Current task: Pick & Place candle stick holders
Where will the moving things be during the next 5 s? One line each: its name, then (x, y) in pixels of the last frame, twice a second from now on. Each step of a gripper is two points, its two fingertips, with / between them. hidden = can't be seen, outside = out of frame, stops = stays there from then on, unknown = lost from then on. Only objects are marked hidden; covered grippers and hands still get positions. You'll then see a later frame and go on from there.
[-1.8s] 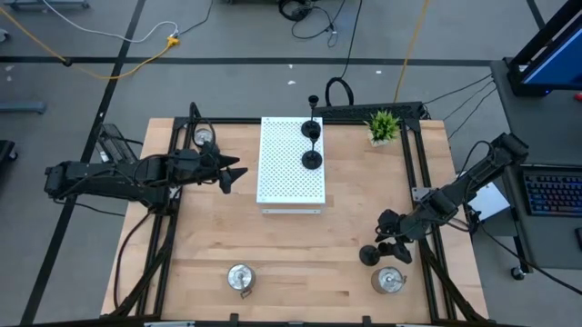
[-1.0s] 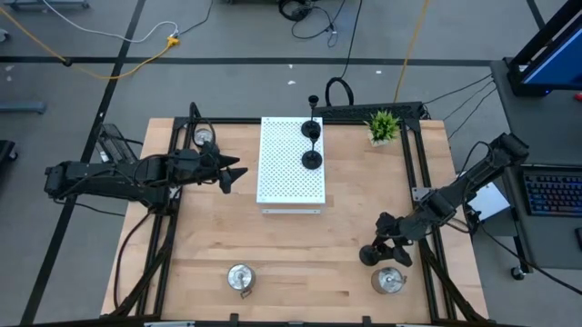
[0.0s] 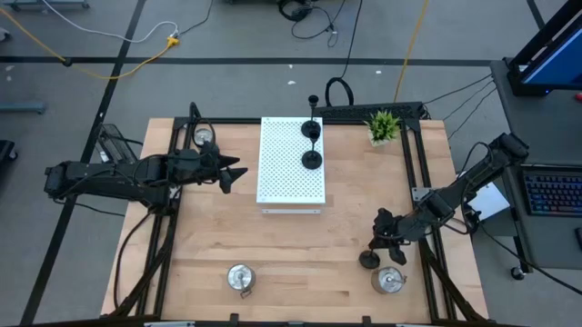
black candlestick holder: (370, 255) (349, 232) (329, 208) (310, 184) stops
robot's left gripper: (241, 159)/(248, 168) (241, 159)/(248, 168) (240, 159)/(248, 170) (234, 161)/(238, 176) (223, 162)/(226, 178) stops
robot's right gripper: (370, 248)/(370, 247) (357, 238)/(357, 238) (329, 194)/(329, 194) (309, 179)/(310, 178) (313, 173)/(313, 173) (311, 177)/(312, 177) (311, 178)/(311, 177) (309, 177)/(310, 176) (310, 176)/(310, 176) (310, 178)/(310, 177) (308, 181)/(311, 175)

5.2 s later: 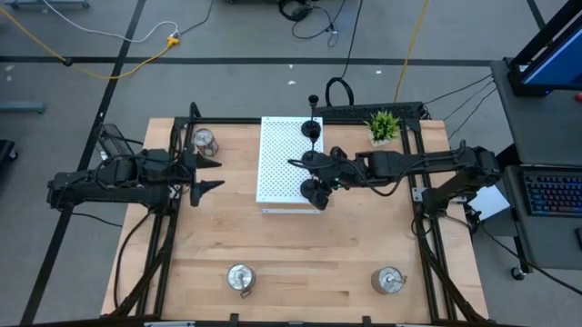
robot's left gripper: (223, 165)/(225, 181) (223, 165)/(225, 181) (223, 165)/(226, 179) (224, 156)/(226, 167) (215, 146)/(226, 154) (213, 135)/(225, 145) (204, 124)/(221, 132) (193, 122)/(214, 131) (194, 128)/(214, 135) stops
robot's right gripper: (307, 182)/(311, 173) (311, 184)/(315, 175) (332, 187)/(335, 181) (346, 180)/(346, 180) (345, 181)/(345, 181) (352, 180)/(352, 180) (363, 180)/(363, 180) (367, 178)/(367, 178) stops

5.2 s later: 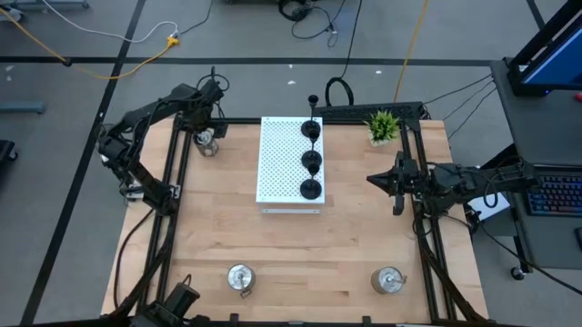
glass lantern with metal lid: (206, 143) (207, 144) (208, 144) (211, 143) (213, 142) (213, 142) (216, 141) (222, 131) (243, 123) (265, 119) (273, 124)
robot's left gripper: (193, 134)/(214, 139) (195, 143)/(216, 147) (194, 144)/(215, 148) (200, 141)/(220, 145) (202, 142)/(220, 144) (202, 141)/(220, 144) (205, 141)/(222, 145) (210, 133)/(227, 135) (231, 106)/(248, 111) (253, 114)/(270, 122) (261, 120)/(278, 128)

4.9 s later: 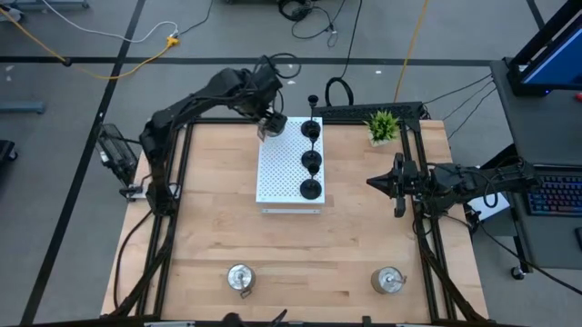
robot's left gripper: (260, 118)/(276, 127) (267, 122)/(283, 131) (266, 122)/(282, 132) (264, 121)/(281, 131) (265, 119)/(283, 130) (264, 119)/(283, 129) (262, 116)/(281, 125) (247, 112)/(266, 123) (229, 146)/(244, 161) (222, 195)/(232, 213) (214, 234)/(233, 249)

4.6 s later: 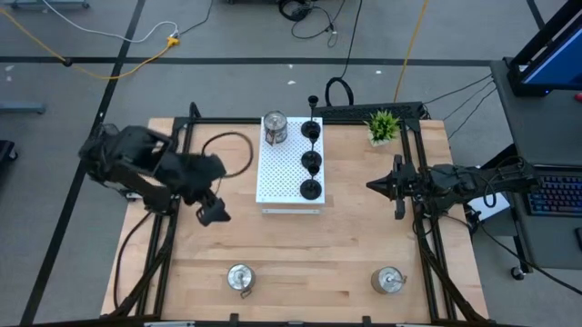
robot's left gripper: (219, 201)/(231, 219) (210, 244)/(231, 261) (214, 266)/(235, 284) (220, 271)/(242, 288) (225, 271)/(246, 287) (228, 266)/(248, 282) (229, 264)/(249, 280) (230, 267)/(250, 282) (230, 266)/(250, 281) (230, 266)/(250, 281) (225, 268)/(246, 282)

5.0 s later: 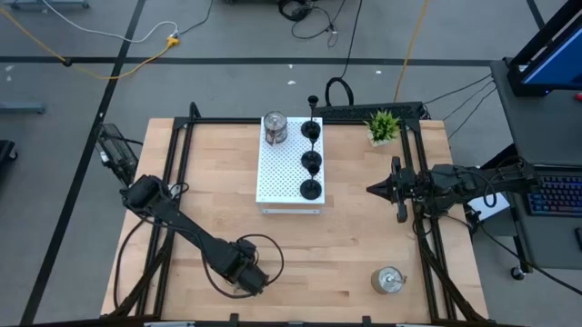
glass lantern with metal lid: (241, 278) (241, 278) (242, 277) (241, 266) (240, 227) (253, 182) (267, 158) (271, 154) stops
robot's left gripper: (225, 268)/(246, 282) (227, 270)/(247, 284) (228, 270)/(246, 283) (227, 259)/(244, 274) (224, 224)/(241, 235) (243, 170)/(259, 181) (256, 142)/(270, 157) (261, 141)/(274, 157) stops

